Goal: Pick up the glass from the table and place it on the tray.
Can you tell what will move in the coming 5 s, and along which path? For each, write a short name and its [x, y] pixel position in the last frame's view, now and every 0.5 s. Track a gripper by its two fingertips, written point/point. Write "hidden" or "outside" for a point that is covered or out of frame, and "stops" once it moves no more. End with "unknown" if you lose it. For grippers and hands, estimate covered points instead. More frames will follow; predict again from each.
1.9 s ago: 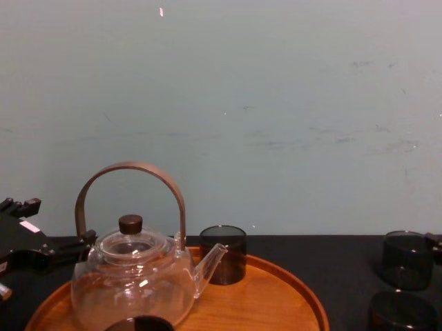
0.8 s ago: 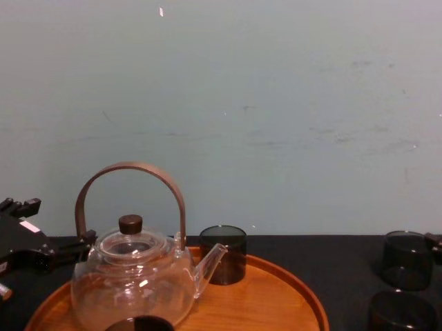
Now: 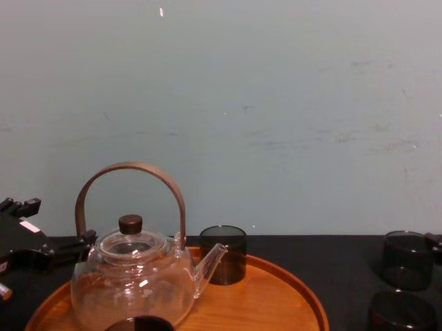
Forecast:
smoky grey glass: [402, 323] [402, 323] [402, 323] [402, 323] [402, 323] [402, 323] [402, 323] [402, 323] [399, 322] [396, 322] [387, 316]
right gripper: [428, 240]/[441, 221] [427, 248]/[441, 227] [426, 256]/[441, 233] [418, 277]/[441, 250] [404, 307]/[441, 276] [401, 324]/[441, 292] [398, 330]/[441, 302] [387, 330]/[438, 302] [373, 330]/[424, 296] [367, 330]/[414, 295] [359, 322]/[405, 286]

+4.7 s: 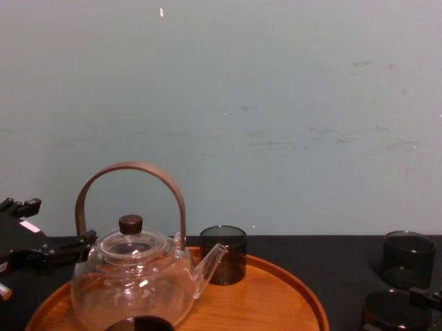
smoky grey glass: [396, 322] [382, 311] [368, 301] [330, 291] [276, 281] [246, 302] [238, 318] [231, 322] [226, 326] [224, 328] [223, 330]
right gripper: [367, 330]/[413, 296] [354, 315]/[400, 279] [342, 299]/[387, 263] [304, 288]/[348, 250] [250, 279]/[294, 239] [218, 303]/[264, 261] [209, 325]/[256, 280] [202, 328]/[249, 287] [196, 330]/[244, 294] [194, 330]/[242, 301] [193, 330]/[242, 303]

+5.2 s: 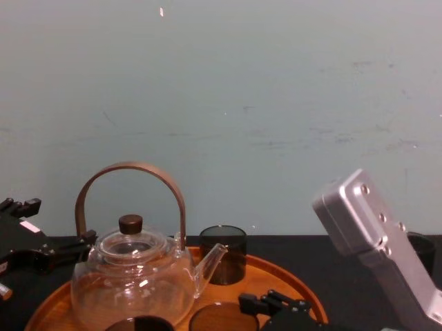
right gripper: [193, 330]/[242, 303] [192, 330]/[245, 304] [218, 330]/[276, 316] [260, 330]/[315, 312] [302, 329]/[355, 306] [351, 320]/[401, 289] [385, 306]/[430, 273] [397, 287]/[435, 258] [409, 267]/[440, 243] [405, 259]/[441, 236] [396, 256]/[441, 235]

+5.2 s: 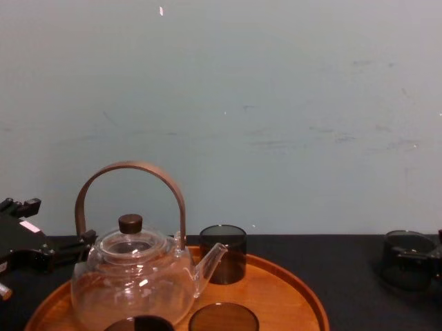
right gripper: [394, 254]/[441, 235] [386, 250]/[432, 231] [383, 246]/[427, 229] [387, 245]/[422, 231] [393, 243]/[413, 235] [396, 235]/[406, 232] [398, 227]/[405, 225] [397, 224]/[405, 221] [392, 224]/[407, 217] [390, 230]/[425, 215] [399, 239]/[441, 220]

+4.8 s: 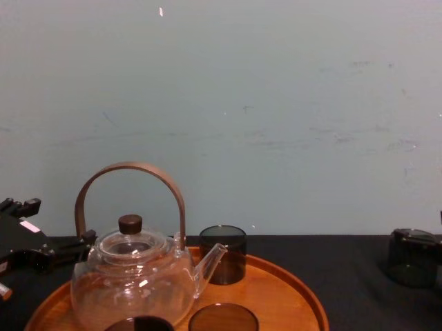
smoky grey glass: [413, 258] [413, 258] [413, 258] [413, 258] [413, 258] [413, 258] [412, 257] [408, 254] [376, 241] [344, 233] [315, 240]
right gripper: [396, 237]/[441, 217] [404, 243]/[441, 224] [409, 249]/[441, 229] [400, 249]/[441, 231] [394, 250]/[437, 234] [387, 252]/[432, 237] [389, 250]/[431, 237] [386, 248]/[428, 234] [352, 236]/[393, 218] [319, 228]/[360, 207] [291, 236]/[331, 213]

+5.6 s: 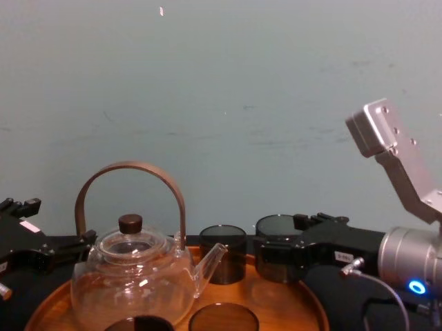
smoky grey glass: [281, 249] [273, 261] [266, 273] [260, 282] stops
right gripper: [257, 246]/[296, 221] [249, 258]/[289, 233] [241, 270]/[282, 245] [234, 280]/[278, 255] [235, 283]/[281, 257] [236, 286]/[284, 259] [260, 286]/[305, 257] [301, 267]/[347, 241] [358, 232]/[407, 212] [380, 221]/[430, 203] [379, 221]/[430, 203]

